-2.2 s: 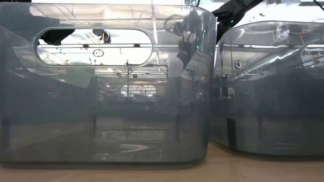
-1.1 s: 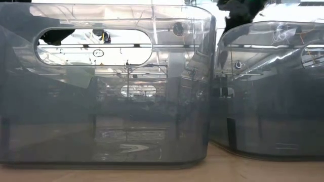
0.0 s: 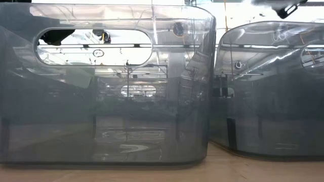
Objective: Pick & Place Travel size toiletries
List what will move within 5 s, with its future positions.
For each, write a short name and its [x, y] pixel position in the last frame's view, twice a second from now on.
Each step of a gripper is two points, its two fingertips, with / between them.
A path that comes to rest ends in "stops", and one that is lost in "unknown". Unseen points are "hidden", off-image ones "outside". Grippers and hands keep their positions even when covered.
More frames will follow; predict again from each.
robot's left gripper: [76, 28]/[61, 23] [76, 28]/[61, 23] [76, 28]/[61, 23] [76, 28]/[61, 23] [76, 28]/[61, 23] [76, 28]/[61, 23] [76, 28]/[61, 23] [76, 28]/[61, 23] [76, 28]/[61, 23] [76, 28]/[61, 23] [75, 15]/[60, 6]
robot's right gripper: outside outside outside outside outside [270, 14]/[268, 16] [243, 22]/[243, 22] [248, 26]/[248, 26] [250, 33]/[250, 33] [249, 39]/[249, 39] [249, 41]/[249, 41]

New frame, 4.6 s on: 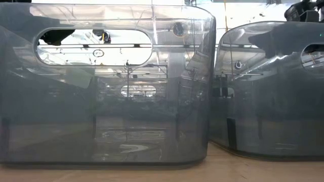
robot's left gripper: [76, 28]/[61, 23] [75, 15]/[59, 0] [81, 32]/[73, 13] [86, 41]/[86, 23] [108, 56]/[118, 47] [128, 88]/[138, 85] [134, 103]/[144, 104] [128, 113]/[136, 117] [132, 111]/[138, 115] [131, 113]/[135, 116] [136, 95]/[141, 96]

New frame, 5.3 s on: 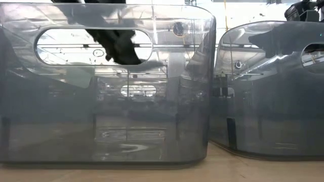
small dark bottle: [144, 67] [101, 15] [84, 32] hidden hidden hidden hidden hidden hidden hidden hidden
robot's left gripper: [138, 68]/[142, 66] [122, 12]/outside [61, 24]/outside [18, 41]/[30, 17] outside/[10, 8] outside/[17, 12] outside [127, 48]/[136, 41] [129, 94]/[137, 93] [125, 110]/[133, 113] [128, 116]/[132, 118]

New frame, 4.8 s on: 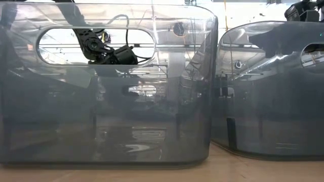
robot's left gripper: [126, 116]/[132, 119] [131, 117]/[131, 117] [136, 92]/[137, 92] [140, 22]/[140, 22] outside [145, 7]/[145, 7] [174, 15]/[174, 15] [186, 20]/[186, 20] [186, 26]/[186, 26] stops
robot's right gripper: [249, 41]/[249, 41] [249, 41]/[249, 41] [249, 41]/[249, 41] [249, 41]/[249, 41] [250, 29]/[250, 29] [251, 23]/[251, 23] [244, 28]/[243, 28] [223, 17]/[220, 26] [196, 10]/[194, 21] [194, 4]/[193, 13] [194, 8]/[193, 10]

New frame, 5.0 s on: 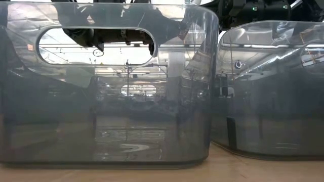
white tube with ribbed cap: hidden hidden [242, 20] [250, 38] [254, 69] [257, 102] [259, 129] stops
robot's left gripper: [186, 27]/[187, 27] [180, 25]/[181, 9] [157, 35]/[163, 23] [156, 36]/[163, 24] [156, 36]/[163, 24] [157, 36]/[163, 24] [156, 38]/[162, 27] stops
robot's right gripper: [194, 8]/[193, 10] [195, 4]/[195, 5] [233, 6]/[231, 8] [247, 19]/[241, 24] [242, 19]/[226, 32] [199, 55]/[198, 59] [187, 92]/[187, 93] [192, 104]/[191, 104] [206, 111]/[204, 111] [213, 114]/[212, 114] [211, 106]/[210, 106]

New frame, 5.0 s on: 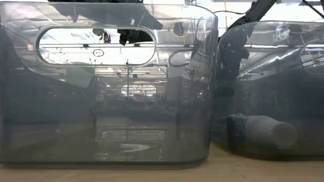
red and white toothpaste tube: hidden hidden hidden hidden [272, 49] [301, 99] [308, 110] [310, 113] stops
robot's right gripper: [211, 106]/[210, 106] [201, 67]/[200, 67] [208, 30]/[206, 31] [243, 8]/[240, 11] [253, 4]/[249, 7] [253, 4]/[238, 14] [231, 12]/[218, 22] [194, 55]/[195, 56] [180, 87]/[183, 87] [180, 104]/[182, 103] [182, 107]/[181, 106]

